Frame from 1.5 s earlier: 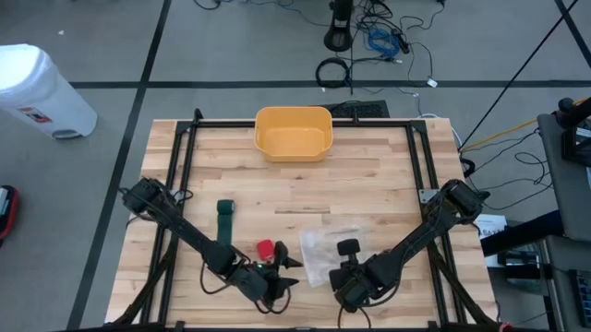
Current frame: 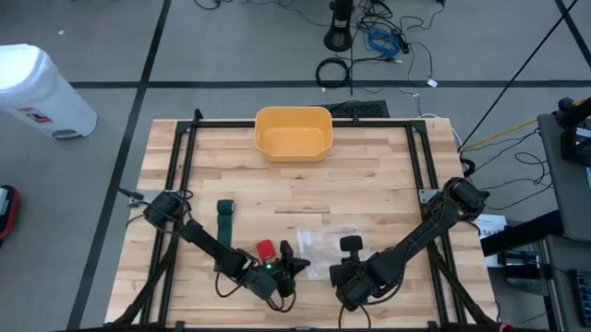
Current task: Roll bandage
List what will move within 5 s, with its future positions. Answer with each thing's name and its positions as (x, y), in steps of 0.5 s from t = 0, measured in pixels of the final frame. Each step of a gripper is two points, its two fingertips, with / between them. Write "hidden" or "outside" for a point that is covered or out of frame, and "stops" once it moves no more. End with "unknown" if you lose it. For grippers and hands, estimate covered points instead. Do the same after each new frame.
clear plastic zip bag: (331, 252) (325, 249) (316, 242) (309, 241) (297, 240) (290, 242) (286, 243) (282, 244) stops
robot's left gripper: (308, 263)/(308, 264) (303, 254)/(303, 255) (291, 226)/(291, 226) (289, 230)/(289, 231) (285, 233)/(285, 234) (289, 238)/(289, 239) stops
robot's right gripper: (342, 268)/(342, 267) (337, 260)/(338, 251) (325, 249)/(326, 237) (311, 251)/(312, 240) (306, 250)/(307, 239) (304, 252)/(304, 241) (295, 252)/(295, 241) (293, 248)/(293, 236) (292, 247)/(292, 242) stops

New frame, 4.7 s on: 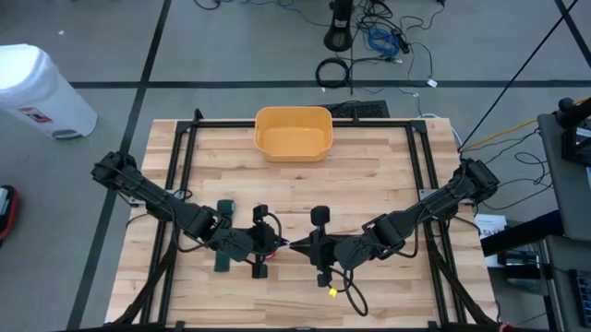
clear plastic zip bag: (279, 244) (278, 244) (277, 245) (276, 245) (275, 245) (274, 244) (274, 243) (275, 244) (281, 247) (288, 250) (301, 257)
robot's left gripper: (289, 242)/(289, 243) (289, 240)/(289, 242) (292, 238)/(292, 250) (293, 237)/(294, 249) (297, 235)/(298, 247) (297, 241)/(297, 242) (297, 241)/(297, 243) (295, 242)/(295, 245) (294, 243)/(295, 246) (293, 247)/(293, 249) (293, 252)/(293, 255)
robot's right gripper: (290, 245)/(290, 244) (291, 245)/(291, 245) (294, 246)/(294, 246) (295, 246)/(295, 246) (295, 246)/(295, 246) (295, 246)/(295, 246) (297, 247)/(297, 247) (297, 247)/(297, 247) (305, 254)/(305, 254) (313, 260)/(313, 260) (325, 269)/(325, 269)

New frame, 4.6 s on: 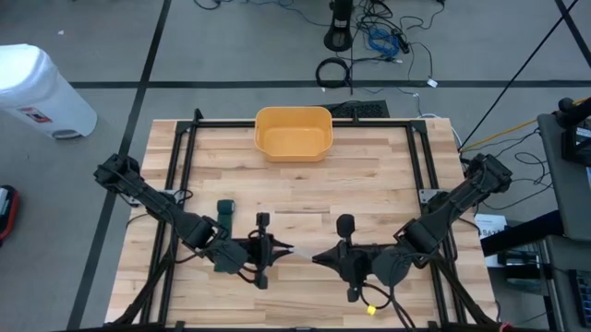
clear plastic zip bag: (290, 251) (304, 259) (314, 266) (314, 270) (313, 275) (312, 279) (315, 288) stops
robot's left gripper: (293, 247)/(293, 250) (293, 254)/(293, 257) (291, 255)/(291, 258) (290, 259)/(289, 264) (291, 260)/(289, 274) (294, 265)/(292, 276) (294, 278)/(291, 288) (307, 283)/(304, 294) (320, 276)/(318, 286) (319, 280)/(317, 290) (317, 286)/(315, 297)
robot's right gripper: (314, 260)/(314, 260) (328, 273)/(328, 273) (340, 281)/(340, 281) (340, 282)/(340, 282) (340, 281)/(340, 281) (338, 279)/(338, 279) (340, 298)/(340, 298) stops

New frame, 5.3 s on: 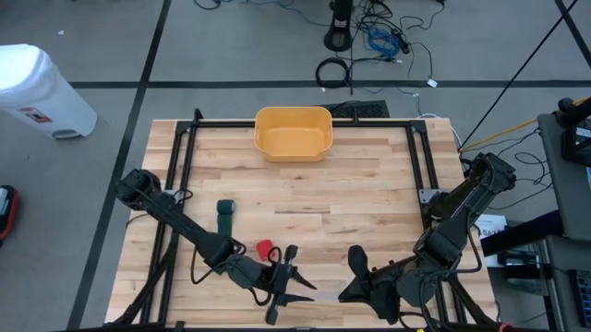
robot's left gripper: (316, 290)/(313, 301) (319, 282)/(317, 292) (318, 285)/(316, 296) (318, 282)/(316, 292) (321, 278)/(319, 288) (320, 283)/(318, 293) (319, 289)/(316, 300) (318, 281)/(316, 292) stops

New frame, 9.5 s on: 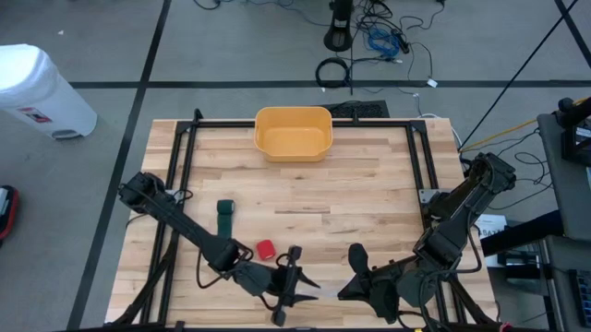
clear plastic zip bag: (318, 289) (318, 285) (320, 276) (325, 257) (324, 234) (317, 224) (316, 228) (318, 245) (310, 260) stops
robot's left gripper: (320, 288)/(317, 299) (321, 281)/(319, 291) (321, 281)/(321, 282) (316, 256)/(316, 257) (309, 252)/(309, 253) (308, 253)/(308, 254) (307, 254)/(307, 255) (305, 256)/(305, 256) (305, 256)/(305, 257) (305, 256)/(305, 257) (304, 262)/(304, 264)
robot's right gripper: (338, 297)/(338, 297) (337, 293)/(337, 293) (335, 285)/(335, 284) (343, 284)/(342, 264) (329, 277)/(330, 252) (328, 283)/(325, 262) (320, 284)/(319, 275) (330, 296)/(328, 285) (320, 281)/(319, 270) (320, 277)/(320, 275) (320, 277)/(320, 276)

